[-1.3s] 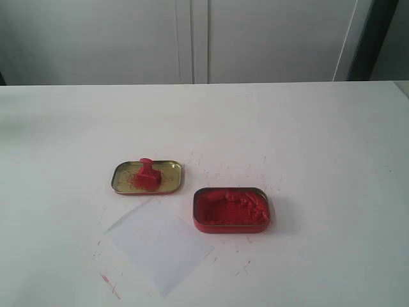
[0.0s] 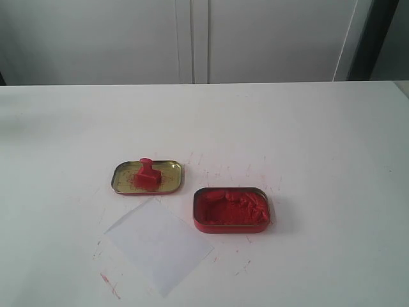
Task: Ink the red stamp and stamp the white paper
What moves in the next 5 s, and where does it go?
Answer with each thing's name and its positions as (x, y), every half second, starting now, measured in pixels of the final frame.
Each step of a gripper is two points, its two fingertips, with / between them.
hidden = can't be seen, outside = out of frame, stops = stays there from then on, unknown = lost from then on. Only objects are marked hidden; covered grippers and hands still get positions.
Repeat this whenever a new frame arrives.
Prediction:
robot's right gripper: outside outside outside outside outside outside outside (386, 192)/(386, 192) (322, 140)/(322, 140) (258, 132)/(258, 132) (212, 130)/(212, 130)

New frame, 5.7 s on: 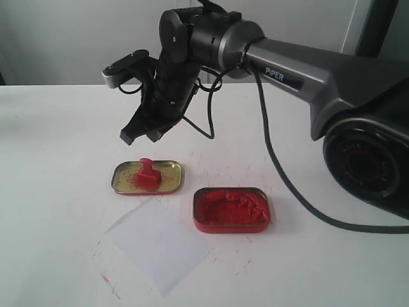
red stamp: (147, 175) (147, 175) (147, 175) (147, 175) (148, 174) (148, 166) (174, 171) (200, 176) (228, 194) (231, 205) (231, 206)
robot's right gripper: (153, 139)/(153, 139) (138, 142)/(145, 133) (137, 167)/(148, 149) (142, 174)/(149, 162) (144, 170)/(148, 166) (143, 164)/(146, 159) (147, 159)/(151, 154) (173, 177)/(177, 172) (221, 196)/(225, 191) (223, 202)/(226, 197) (226, 215)/(230, 209)

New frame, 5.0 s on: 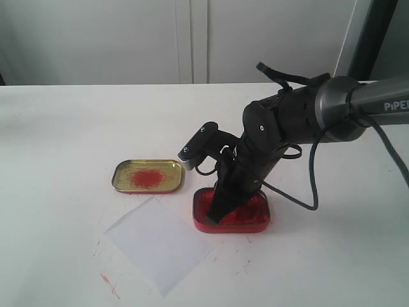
red stamp: (231, 206) (232, 201) (233, 196) (233, 194) (227, 203) (225, 199) (223, 194) (218, 189) (204, 182) (174, 214) (159, 211)
red ink paste tin: (231, 210) (233, 204) (234, 198) (235, 198) (229, 209) (228, 209) stops
robot's right gripper: (226, 215)/(230, 209) (227, 214)/(230, 209) (225, 193)/(229, 188) (226, 191)/(231, 188) (220, 200)/(225, 197) (218, 204)/(224, 201) (219, 200)/(225, 198) (216, 181)/(222, 180) (201, 177)/(206, 175) (165, 209)/(170, 204) (139, 200)/(145, 194)

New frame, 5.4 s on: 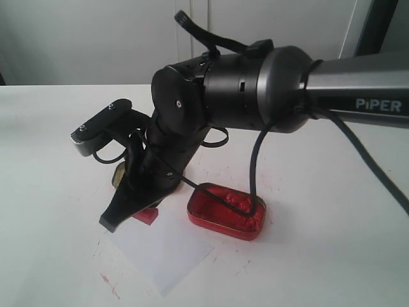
red stamp: (147, 210) (155, 218) (153, 224) (151, 226) (150, 231) (150, 232) (150, 232) (151, 234) (158, 228) (157, 219) (157, 209)
white paper sheet: (159, 245) (159, 245) (159, 245) (159, 245) (159, 244) (158, 244) (158, 244) (160, 246) (166, 240) stops
robot's right gripper: (136, 206)/(141, 200) (147, 218)/(153, 212) (142, 220)/(147, 215) (142, 221)/(148, 216) (143, 228)/(149, 223) (147, 236)/(153, 231) (147, 240)/(153, 235) (143, 230)/(149, 226) (148, 224)/(153, 219) (144, 209)/(149, 204) (145, 208)/(150, 202)

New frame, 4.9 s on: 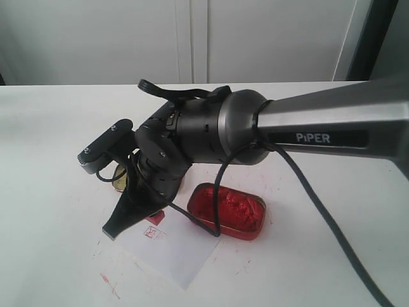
red stamp: (155, 212) (172, 185) (194, 159) (224, 153) (243, 155) (248, 161) (251, 165) stops
robot's right gripper: (144, 209)/(149, 203) (163, 184)/(169, 180) (188, 152)/(193, 151) (239, 145)/(244, 147) (236, 150)/(240, 153) (234, 151)/(247, 160) (248, 132)/(266, 140) (261, 130)/(261, 130) (278, 142)/(278, 142) (334, 150)/(334, 150) (348, 155)/(348, 155)

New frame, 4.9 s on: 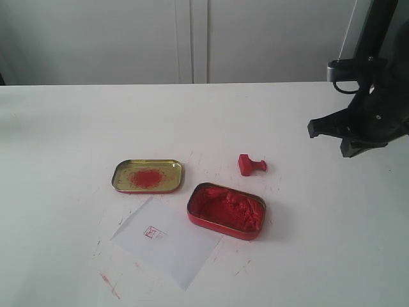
robot's right gripper: (344, 154)/(344, 154) (387, 179)/(387, 179) outside outside outside outside outside outside outside outside outside

